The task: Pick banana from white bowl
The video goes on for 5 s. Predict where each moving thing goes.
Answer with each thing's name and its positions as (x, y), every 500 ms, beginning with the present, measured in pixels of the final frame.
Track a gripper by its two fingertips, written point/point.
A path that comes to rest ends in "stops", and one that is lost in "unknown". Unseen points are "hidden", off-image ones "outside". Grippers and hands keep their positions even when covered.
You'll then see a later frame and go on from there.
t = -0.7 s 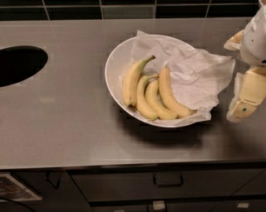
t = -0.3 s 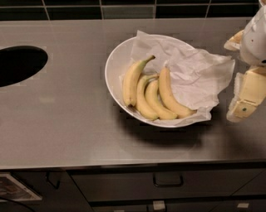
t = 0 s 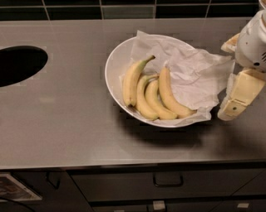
robot gripper: (221, 118)/(222, 49) (206, 114)/(214, 50) (191, 111)/(205, 51) (172, 107)/(193, 51) (164, 104)/(187, 55) (162, 102)/(184, 61) (161, 96)/(180, 67) (160, 91)/(176, 73) (159, 88)/(175, 75) (157, 87)/(173, 75) (154, 86)/(171, 75)

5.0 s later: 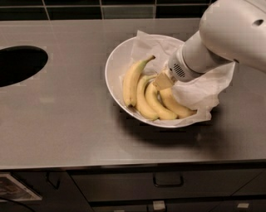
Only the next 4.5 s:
yellow banana: (171, 97) (171, 97) (171, 97) (171, 97) (173, 97) (174, 96) (175, 92) (174, 87) (170, 78) (168, 67)
robot gripper: (154, 86)/(171, 75) (155, 89)/(172, 76) (155, 91)/(172, 78) (156, 93)/(172, 81) (158, 93)/(170, 83) (158, 92)/(169, 82) (159, 87)/(171, 77) (159, 81)/(171, 72) (160, 72)/(172, 63) (161, 60)/(174, 52)

